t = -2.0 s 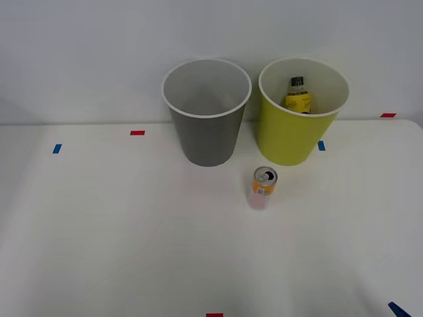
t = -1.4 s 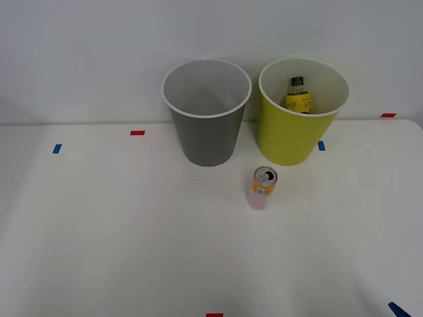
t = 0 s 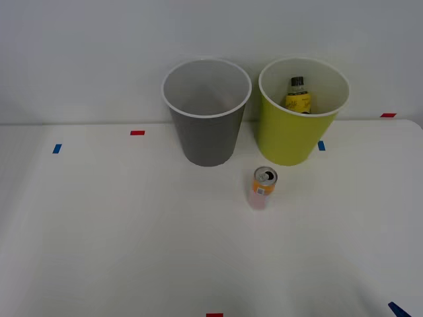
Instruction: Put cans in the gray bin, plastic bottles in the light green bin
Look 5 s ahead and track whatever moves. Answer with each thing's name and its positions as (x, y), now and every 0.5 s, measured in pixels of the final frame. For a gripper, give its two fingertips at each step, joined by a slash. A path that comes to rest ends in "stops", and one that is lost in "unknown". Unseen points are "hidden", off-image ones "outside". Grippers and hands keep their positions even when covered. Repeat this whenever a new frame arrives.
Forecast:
gripper with blue fingers: (343, 316)/(390, 303) (343, 316)/(390, 303) (343, 316)/(390, 304) (337, 316)/(384, 305) (318, 312)/(365, 289) (296, 272)/(343, 256) (275, 236)/(322, 224) (263, 216)/(307, 204) (253, 197)/(294, 187) (246, 186)/(287, 176) (246, 179)/(287, 171)

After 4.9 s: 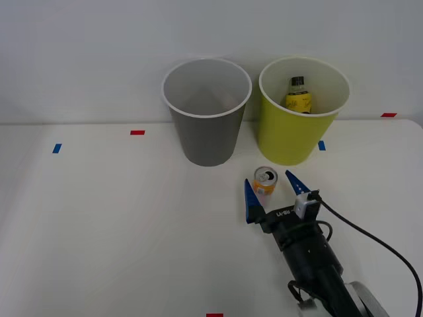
orange and pink can: (262, 188) (262, 188) (263, 188) (264, 187) (265, 187) (269, 191) (268, 175) (260, 129) (252, 84) (228, 64) (204, 44)
gripper with blue fingers: (246, 180)/(287, 171) (244, 178)/(284, 170) (244, 177)/(282, 170) (249, 177)/(281, 174) (254, 176)/(280, 178) (257, 180)/(283, 183) (256, 162)/(283, 168) (250, 112)/(278, 122) (244, 62)/(272, 75) (219, 43)/(246, 54) (194, 24)/(220, 33)

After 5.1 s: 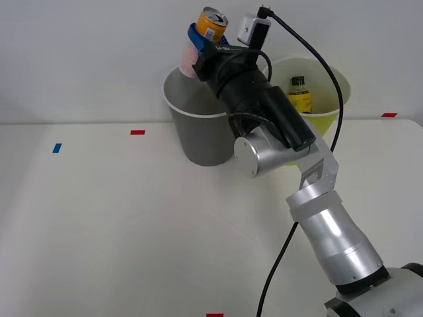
orange and pink can: (202, 44) (202, 45) (200, 57) hidden hidden hidden hidden hidden hidden hidden hidden
gripper with blue fingers: (193, 24)/(219, 33) (191, 28)/(218, 33) (184, 26)/(217, 32) (173, 24)/(219, 28) (173, 24)/(219, 28) (184, 26)/(229, 30) (216, 61)/(261, 61) (263, 127)/(310, 125) (314, 203)/(368, 199) (339, 249)/(398, 246) (346, 276)/(410, 275)

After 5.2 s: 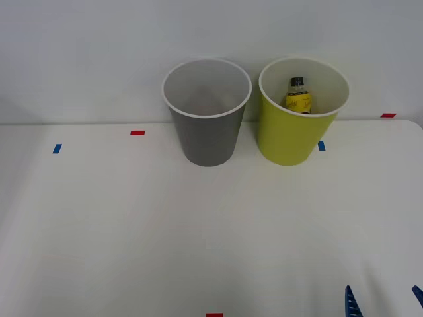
gripper with blue fingers: (348, 287)/(414, 287) (356, 300)/(419, 304) outside outside outside outside outside outside outside outside outside

